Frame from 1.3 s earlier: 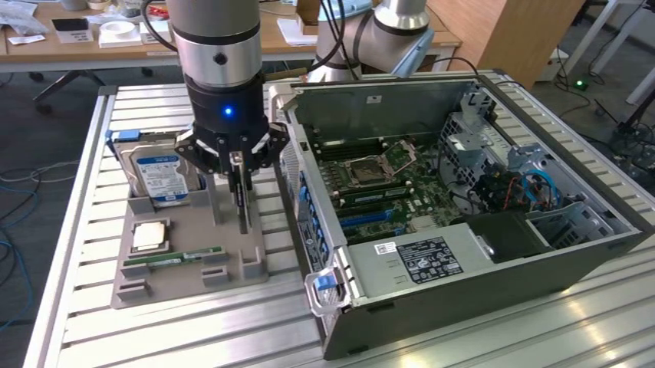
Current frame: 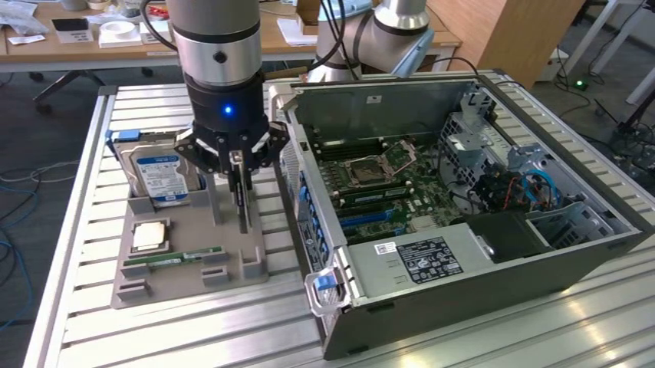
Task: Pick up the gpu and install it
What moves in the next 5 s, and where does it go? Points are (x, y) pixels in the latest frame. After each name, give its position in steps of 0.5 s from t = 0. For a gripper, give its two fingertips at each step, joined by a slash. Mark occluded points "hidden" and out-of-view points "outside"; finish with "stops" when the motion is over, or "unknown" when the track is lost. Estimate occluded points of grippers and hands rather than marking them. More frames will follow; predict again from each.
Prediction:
graphics card: (241, 191) (240, 185) (239, 178) (238, 172) (238, 166) (236, 158) (236, 150) (235, 143) (234, 136) (234, 133) (234, 126)
gripper: (246, 186)/(234, 187) (246, 183)/(234, 184) (246, 176)/(233, 178) (245, 169)/(232, 170) (244, 161)/(231, 162) (244, 154)/(230, 155) (243, 146)/(229, 147) (242, 139)/(228, 140) (242, 133)/(227, 134) (241, 129)/(227, 130) (241, 123)/(226, 124)

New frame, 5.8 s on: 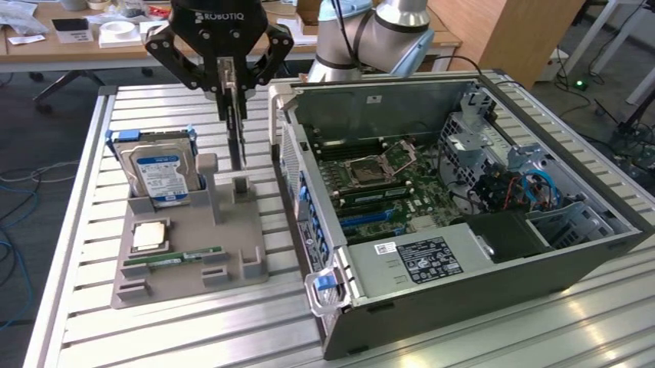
graphics card: (232, 119) (232, 118) (232, 116) (231, 112) (236, 112) (243, 112) (253, 111) (265, 110) (278, 109) (293, 108) (307, 107)
gripper: (240, 116)/(225, 117) (240, 116)/(225, 117) (240, 111)/(225, 112) (240, 111)/(225, 112) (242, 111)/(227, 111) (248, 110)/(234, 111) (259, 109)/(244, 110) (270, 108)/(256, 109) (283, 107)/(269, 108) (297, 106)/(283, 106) (312, 104)/(298, 105)

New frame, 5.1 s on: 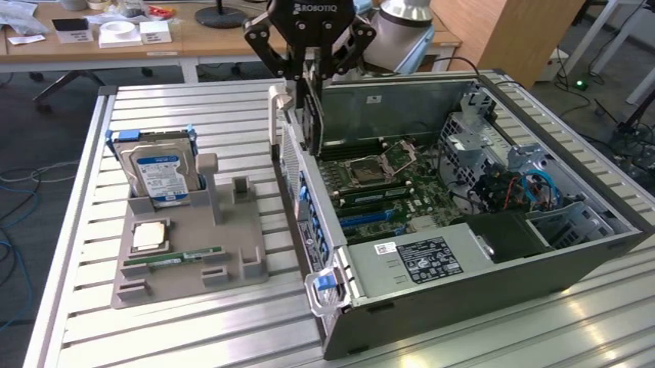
graphics card: (310, 107) (323, 106) (336, 105) (350, 104) (364, 104) (379, 103) (391, 102) (404, 101) (416, 99) (428, 98) (440, 96)
gripper: (314, 104)/(301, 105) (327, 103)/(314, 104) (340, 102)/(327, 103) (353, 101)/(341, 102) (367, 100)/(355, 100) (380, 99)/(368, 99) (393, 98)/(381, 98) (406, 97)/(394, 97) (419, 96)/(408, 96) (432, 94)/(421, 95) (445, 93)/(434, 94)

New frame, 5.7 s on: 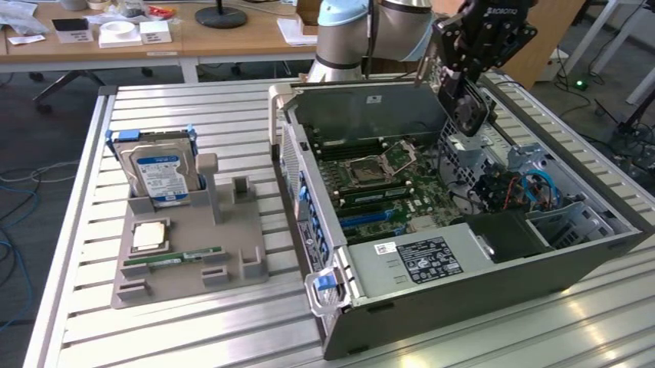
graphics card: (456, 94) (467, 93) (475, 92) (478, 92) (481, 92) (484, 92) (485, 94) (484, 96) (483, 98) (482, 101) (479, 105)
gripper: (462, 92)/(451, 93) (473, 91)/(462, 92) (482, 90)/(472, 91) (484, 90)/(474, 91) (487, 90)/(477, 91) (494, 90)/(484, 91) (493, 93)/(483, 94) (492, 95)/(482, 96) (491, 96)/(482, 96) (489, 100)/(479, 101) (486, 105)/(477, 106)

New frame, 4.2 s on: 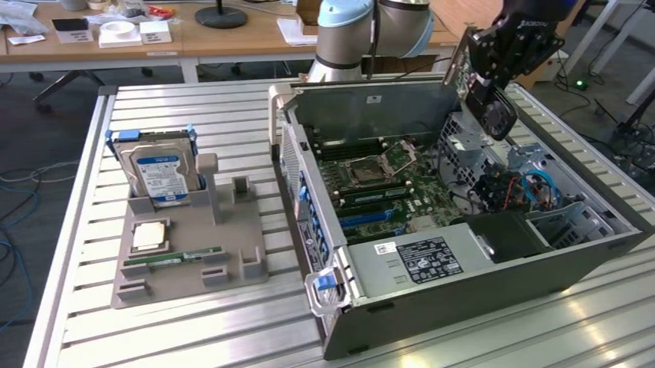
graphics card: (483, 99) (480, 103) (479, 105) (479, 105) (479, 105) (479, 105) (478, 106) (477, 106) stops

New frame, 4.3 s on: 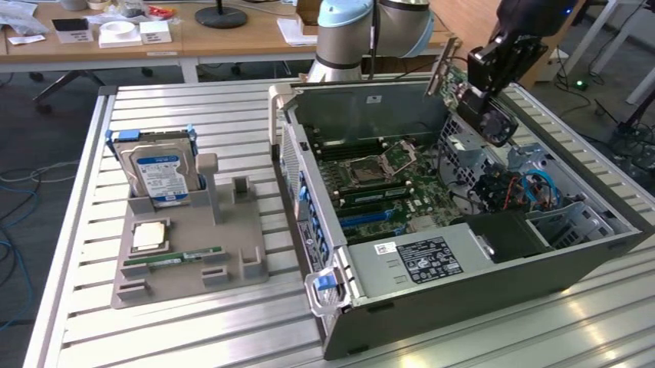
graphics card: (475, 106) (473, 107) (471, 107) (470, 108) (468, 108) (466, 109) (464, 110) (463, 110) stops
gripper: (483, 106)/(475, 108) (482, 106)/(475, 109) (480, 106)/(474, 110) (479, 107)/(474, 111) (478, 107)/(474, 112) (477, 108)/(473, 113) (476, 109)/(473, 114) (474, 109)/(473, 115) stops

